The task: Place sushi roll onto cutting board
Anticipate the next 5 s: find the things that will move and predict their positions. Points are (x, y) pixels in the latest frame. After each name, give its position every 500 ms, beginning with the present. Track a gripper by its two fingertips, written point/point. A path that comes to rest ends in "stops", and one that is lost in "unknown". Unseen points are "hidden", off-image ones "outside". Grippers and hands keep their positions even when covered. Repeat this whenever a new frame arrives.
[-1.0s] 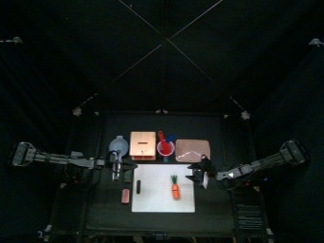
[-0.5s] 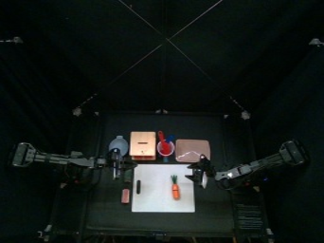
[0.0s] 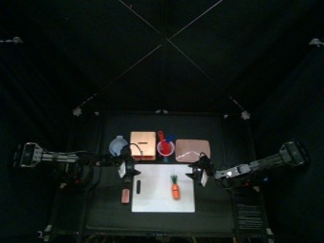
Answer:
dark green sushi roll: (128, 176) (128, 176) (128, 176) (128, 176) (128, 176) (128, 176) (130, 176) (137, 178) (146, 181) (154, 184) (161, 187)
robot's left gripper: (139, 162)/(140, 172) (139, 166)/(143, 172) (134, 166)/(139, 171) (127, 163)/(135, 167) (124, 166)/(133, 170) (126, 171)/(134, 176) (128, 173)/(135, 177) (130, 172)/(138, 177) (151, 183)/(158, 188) (162, 183)/(170, 187) (161, 184)/(171, 189)

